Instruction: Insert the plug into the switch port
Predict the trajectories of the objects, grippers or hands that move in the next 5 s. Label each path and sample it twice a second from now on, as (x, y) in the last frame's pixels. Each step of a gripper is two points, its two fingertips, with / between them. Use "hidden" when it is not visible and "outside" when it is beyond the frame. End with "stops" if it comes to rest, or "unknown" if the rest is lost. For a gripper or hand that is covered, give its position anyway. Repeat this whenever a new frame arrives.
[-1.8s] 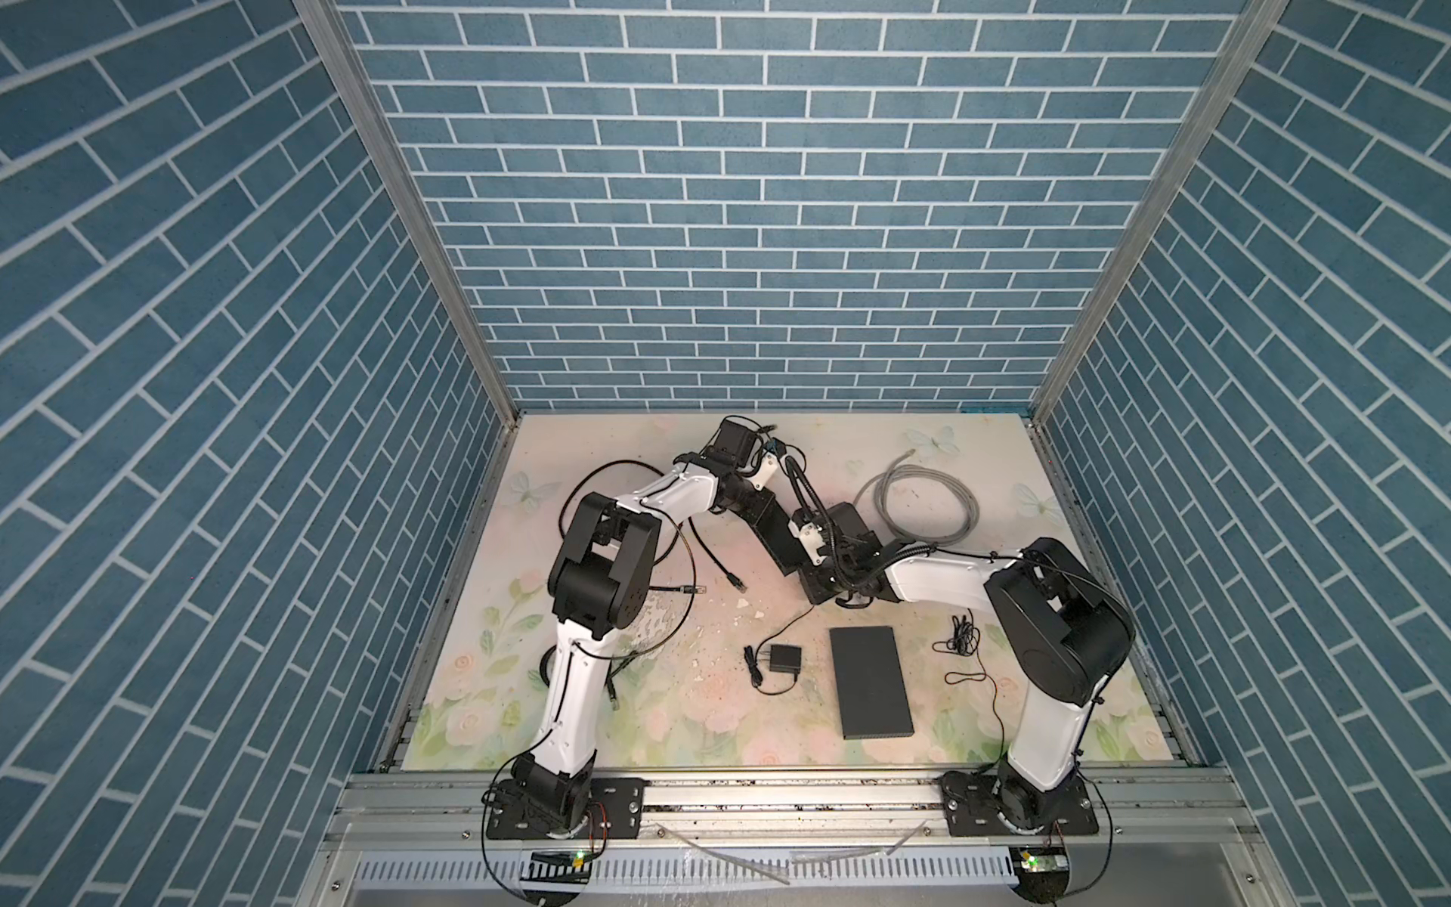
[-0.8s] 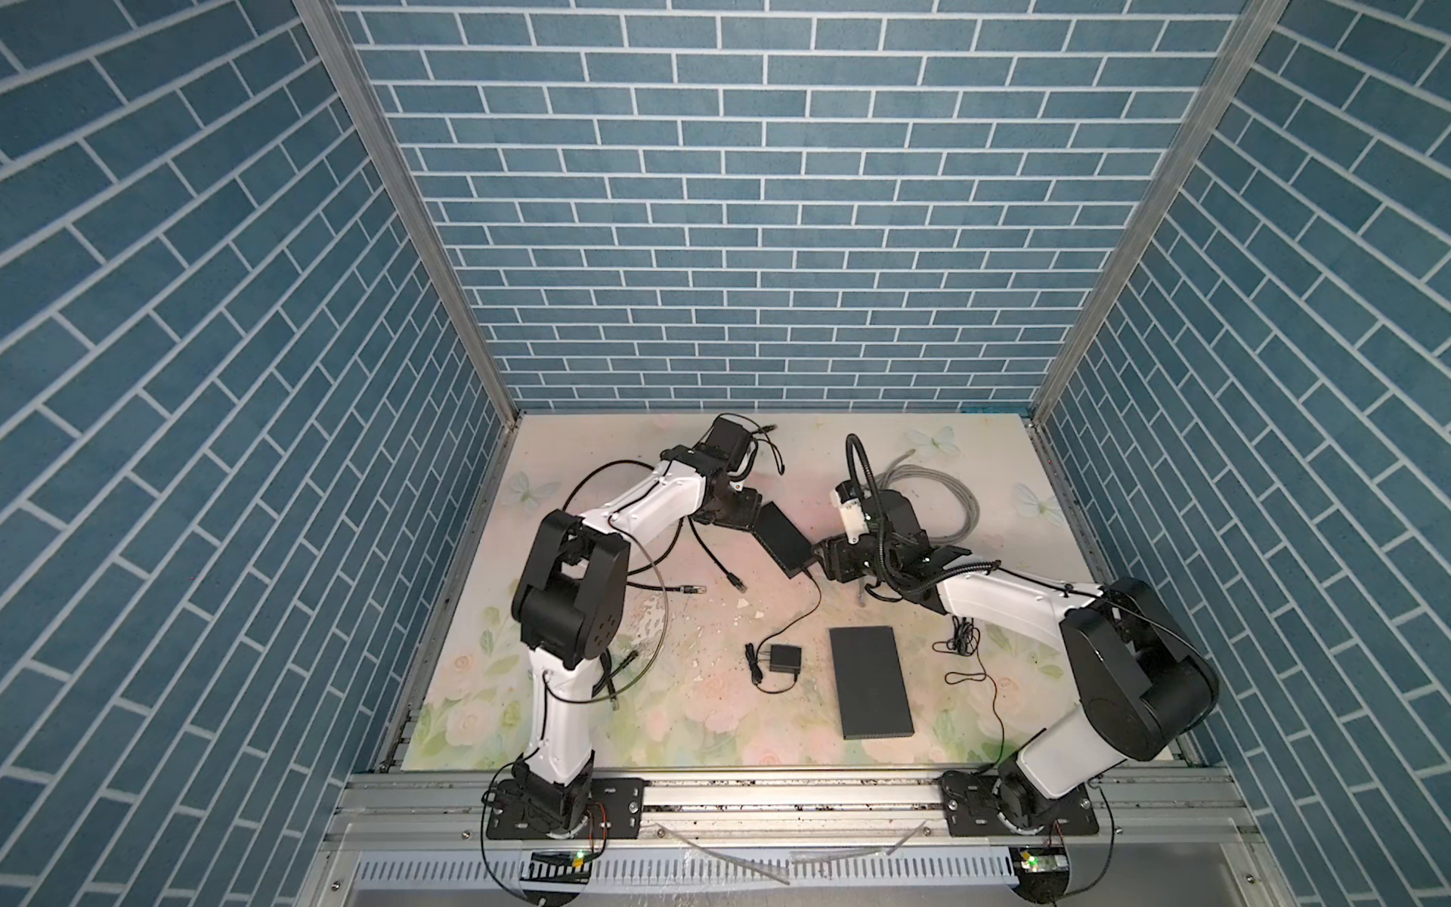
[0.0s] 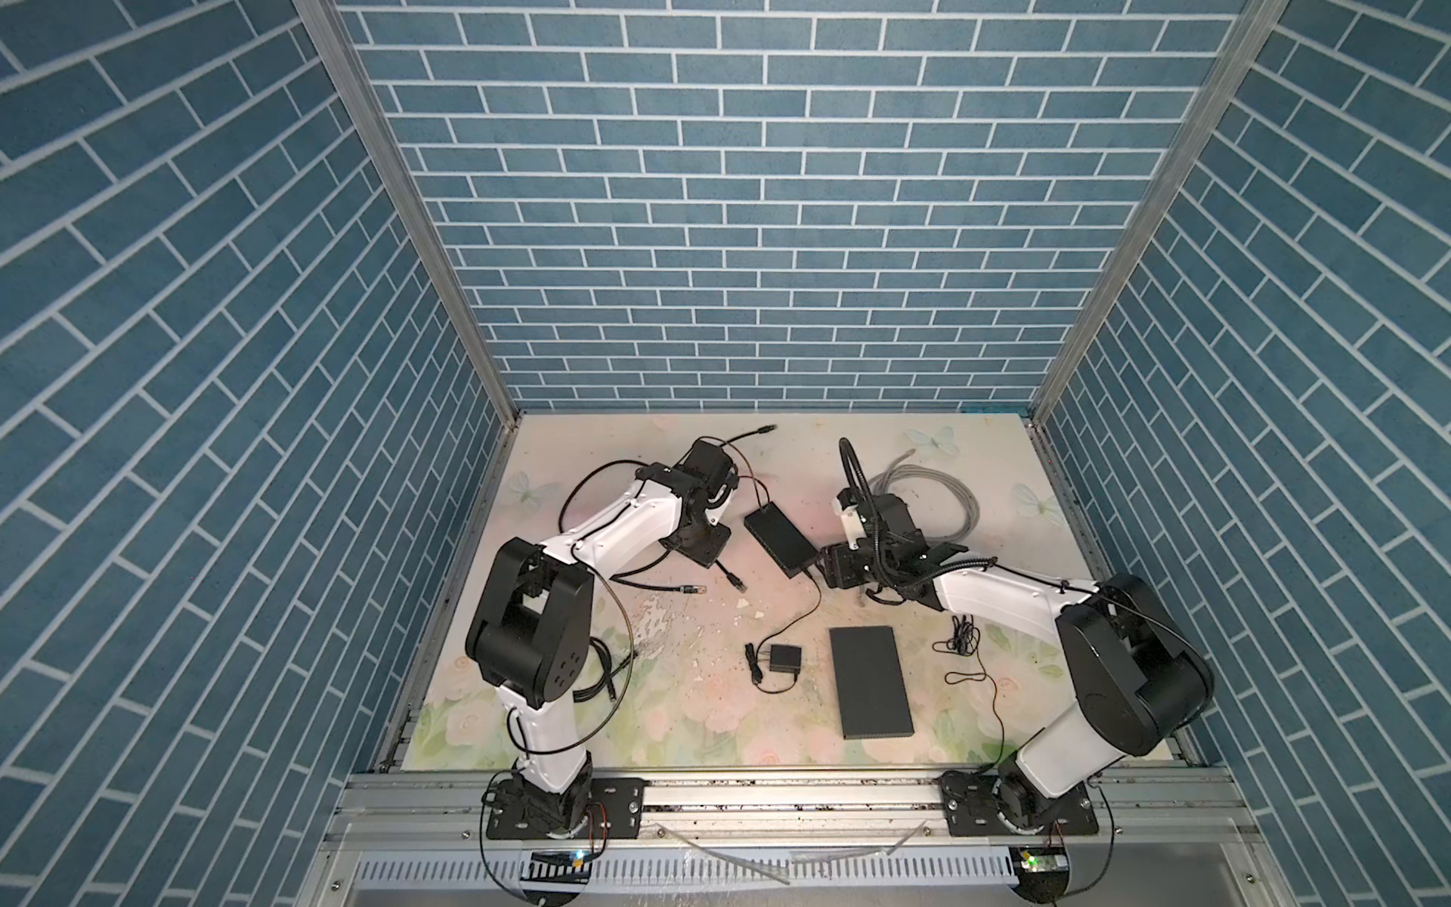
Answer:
robot's left gripper: (690, 545)/(711, 557) (710, 554)/(717, 573) (719, 563)/(719, 577) (723, 555)/(722, 571) (728, 550)/(725, 567) (727, 564)/(726, 565) (745, 557)/(745, 558) (754, 552)/(754, 553) stops
robot's right gripper: (817, 561)/(848, 553) (826, 555)/(858, 548) (829, 559)/(862, 553) (829, 560)/(860, 554) (829, 562)/(860, 557) (829, 554)/(858, 550) (798, 560)/(822, 559) (794, 557)/(809, 556) (785, 546)/(796, 545) (778, 545)/(787, 544) (781, 548)/(784, 547)

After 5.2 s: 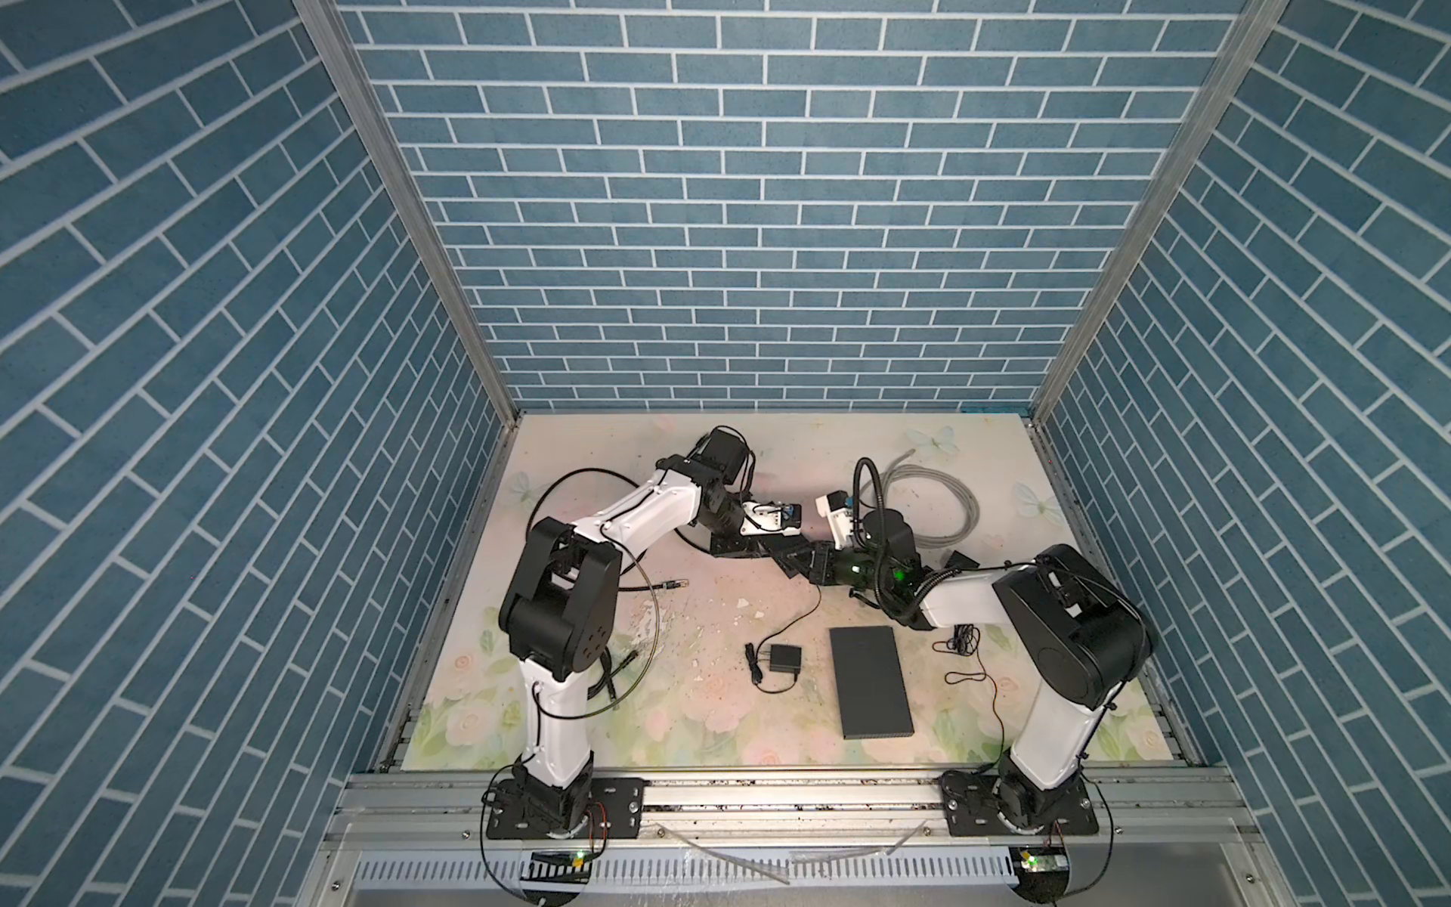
robot's left gripper: (758, 535)/(757, 556) (762, 542)/(764, 564) (771, 547)/(773, 560) (773, 556)/(774, 559) (778, 524)/(778, 526) (753, 570)/(754, 572) (754, 590)/(754, 592) (757, 585)/(758, 587) (757, 582)/(758, 584) (757, 581)/(757, 583) (753, 568)/(757, 578)
robot's right gripper: (783, 554)/(786, 554) (785, 552)/(787, 553) (785, 550)/(787, 551) (786, 550)/(788, 552) (814, 517)/(827, 525) (840, 526)/(859, 534) (806, 539)/(819, 543) (778, 555)/(786, 560) stops

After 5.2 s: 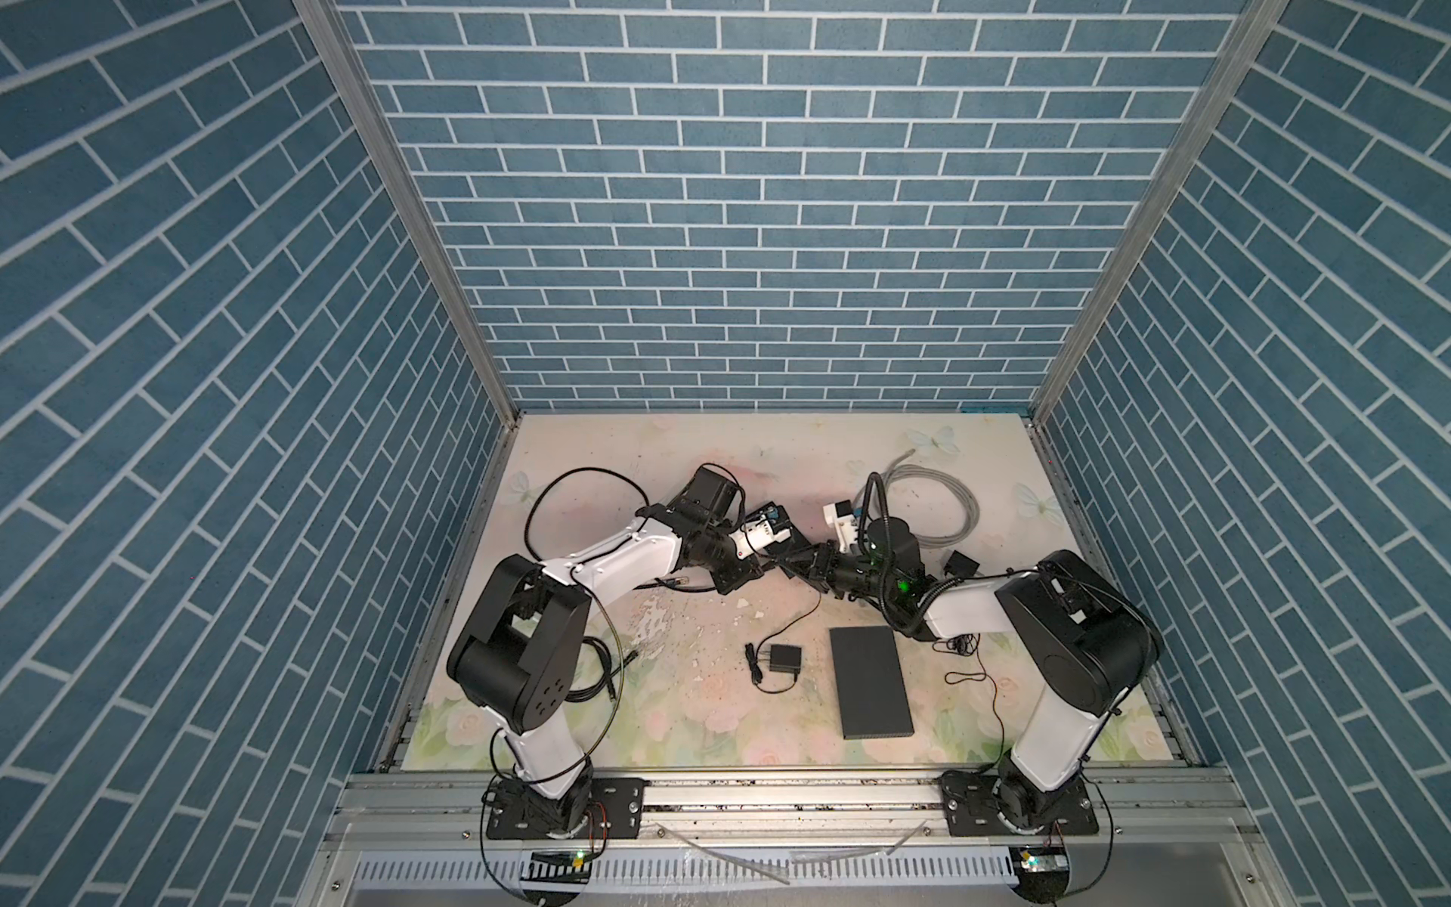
robot's right gripper: (780, 559)/(781, 560) (783, 558)/(787, 563) (822, 527)/(838, 534) (813, 535)/(832, 540) (806, 535)/(823, 539) (804, 547)/(820, 551) (805, 550)/(816, 553) (803, 554)/(814, 557) stops

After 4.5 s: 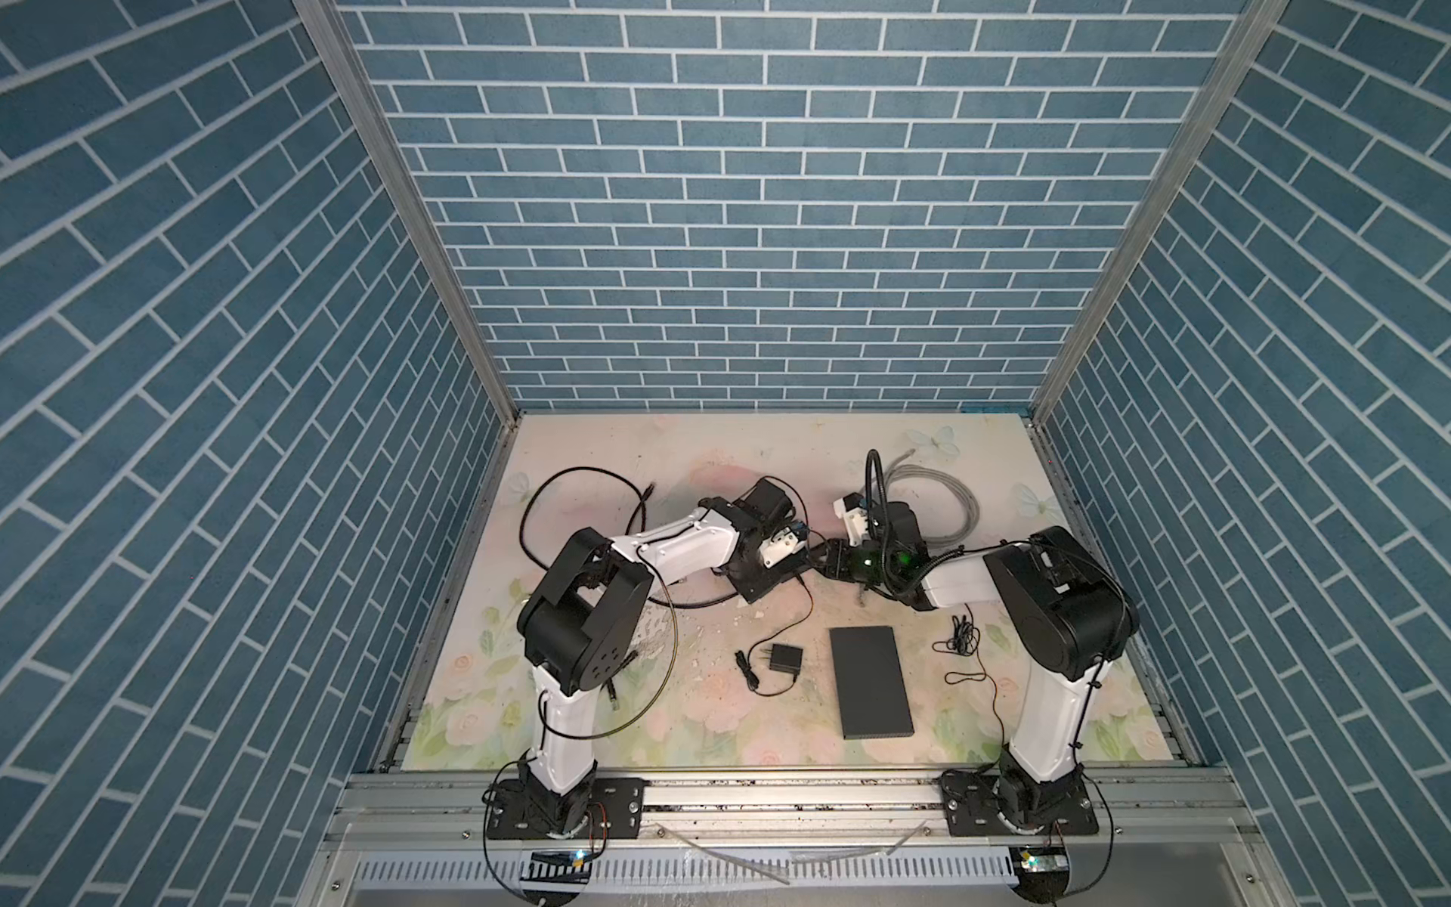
small black network switch: (791, 542) (791, 543) (791, 544) (791, 544) (791, 544) (791, 544) (791, 544) (791, 544) (793, 544) (812, 527) (828, 518)
robot's left gripper: (756, 584)/(757, 585) (755, 588)/(756, 589) (755, 585)/(756, 586) (757, 585)/(758, 587) (758, 587)/(758, 588) (757, 588)/(758, 590) (757, 588)/(757, 590) (757, 588)/(758, 589) (758, 585)/(759, 586) (764, 561)/(765, 562) (805, 545)/(806, 548)
robot's right gripper: (802, 557)/(810, 559) (801, 561)/(808, 563) (802, 564)/(809, 566) (799, 567)/(812, 568) (799, 567)/(810, 567) (798, 566)/(807, 567) (797, 565)/(805, 566) (795, 564)/(803, 564) (797, 563)/(805, 563) (808, 573)/(816, 574) (813, 587)/(825, 590)

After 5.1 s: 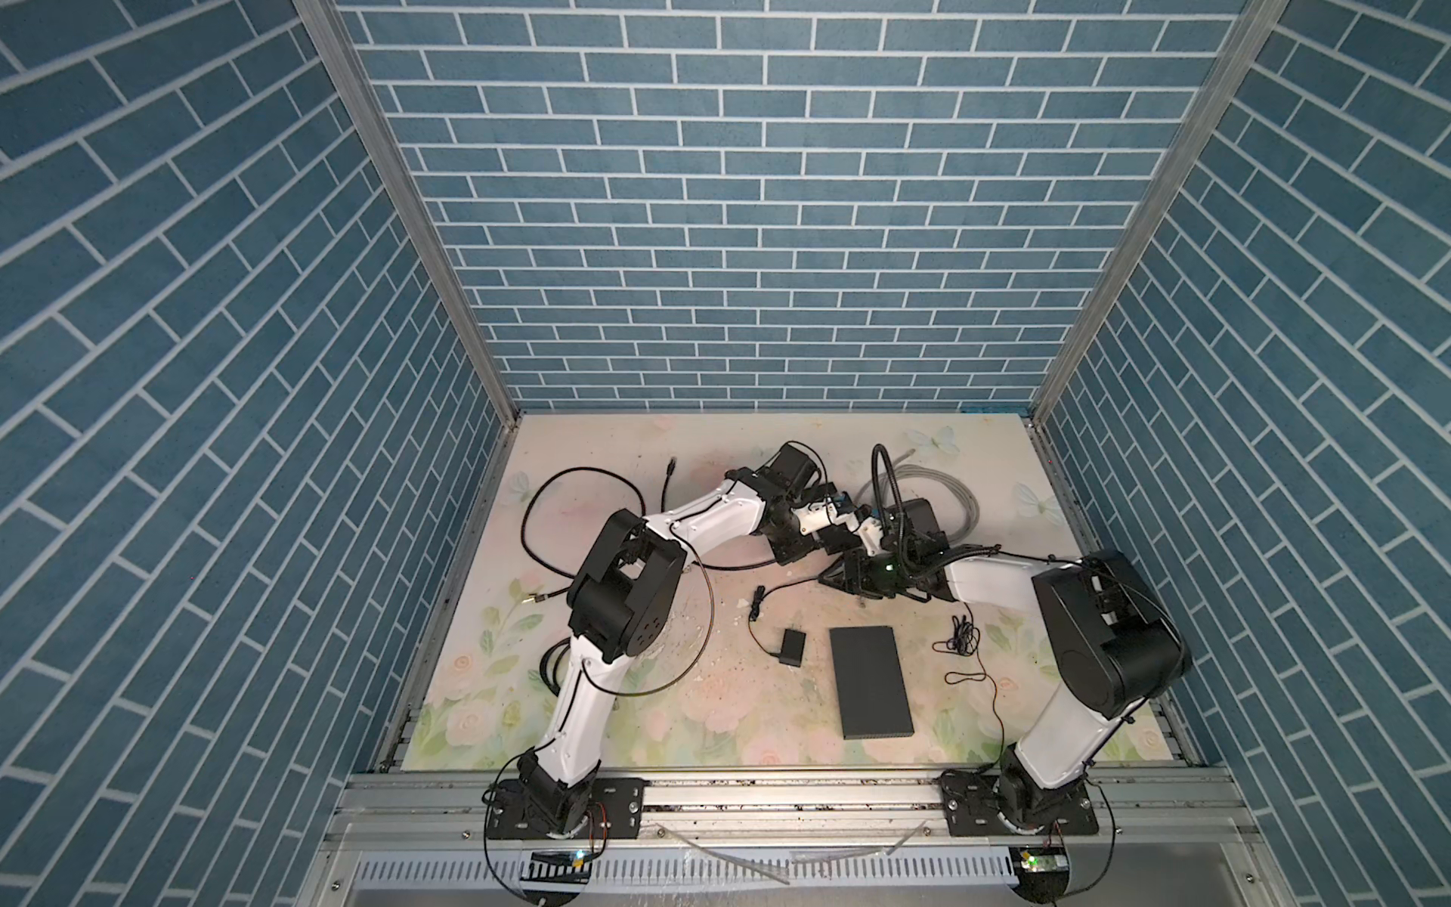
small black network switch: (830, 517) (830, 517) (830, 517) (828, 518) (816, 523) (805, 528) stops
robot's left gripper: (803, 546)/(805, 550) (783, 529)/(796, 558) (722, 442)/(765, 471) (711, 475)/(750, 491) (755, 510)/(794, 520) (744, 502)/(784, 509) (743, 506)/(781, 514) (750, 496)/(783, 509) (782, 487)/(801, 513) (822, 522)/(829, 556) (842, 514)/(841, 550)
robot's right gripper: (820, 579)/(834, 582) (844, 559)/(862, 564) (851, 544)/(870, 550) (855, 534)/(875, 540) (839, 508)/(858, 512) (805, 531)/(823, 533) (848, 563)/(866, 565) (853, 597)/(859, 597) (847, 565)/(850, 565) (844, 568)/(847, 569) (843, 576)/(846, 577)

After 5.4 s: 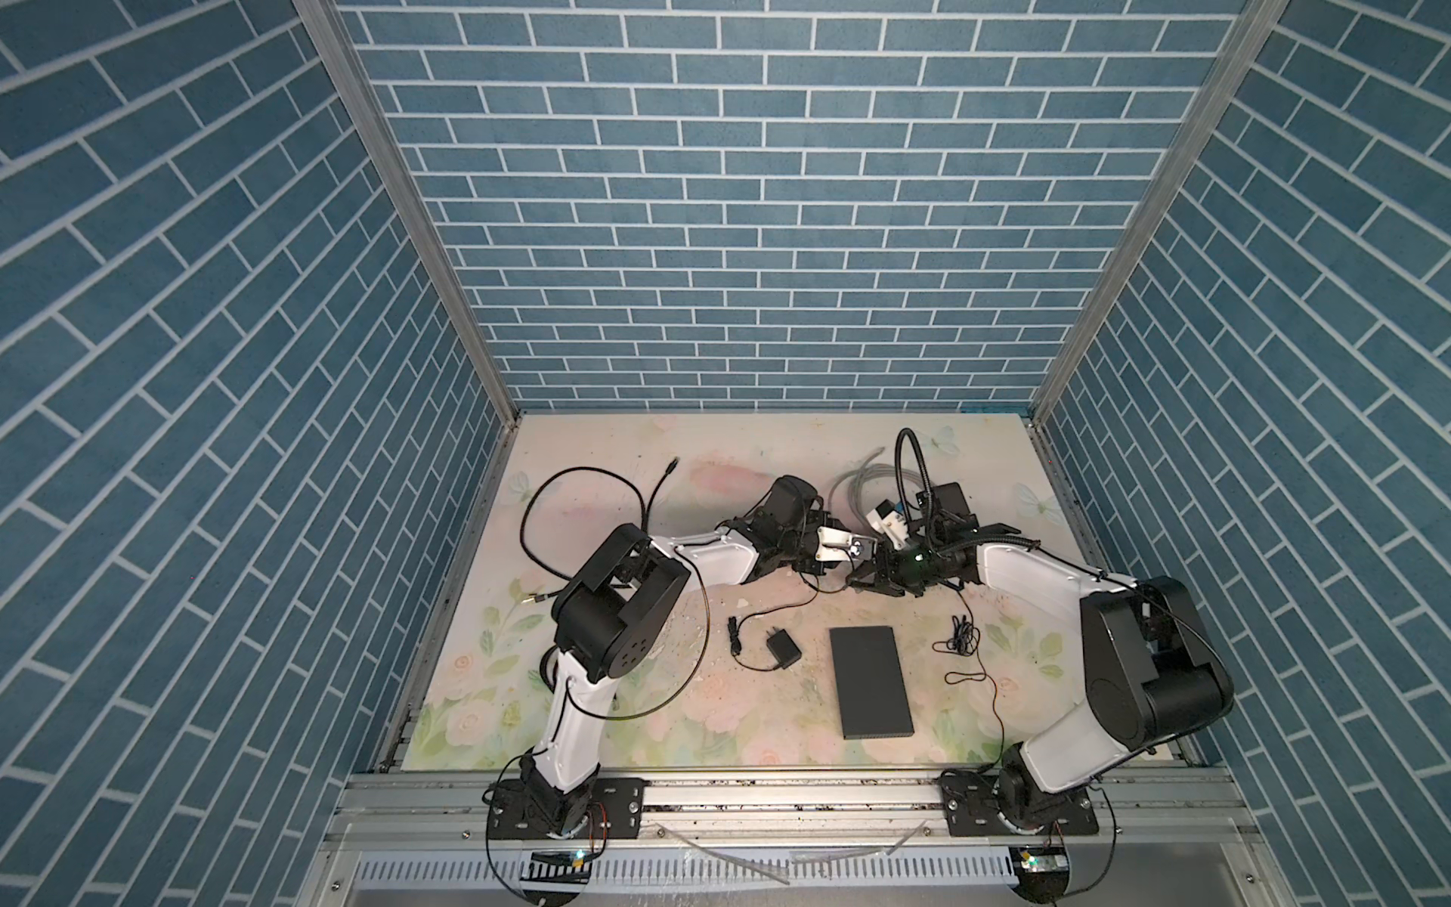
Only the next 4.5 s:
robot's left gripper: (849, 533)/(847, 552) (856, 548)/(855, 556) (859, 555)/(858, 561) (860, 553)/(859, 558) (853, 561)/(853, 565) (851, 561)/(851, 565) (851, 560)/(851, 564) (847, 546)/(846, 568) (871, 535)/(874, 553) (881, 544)/(881, 546)
robot's right gripper: (847, 582)/(850, 583) (874, 568)/(888, 576) (895, 572)/(904, 578) (900, 576)/(913, 573) (882, 554)/(896, 547) (872, 569)/(884, 562) (864, 560)/(872, 556) (871, 556)/(874, 554) (881, 555)/(883, 556) (884, 547)/(886, 548)

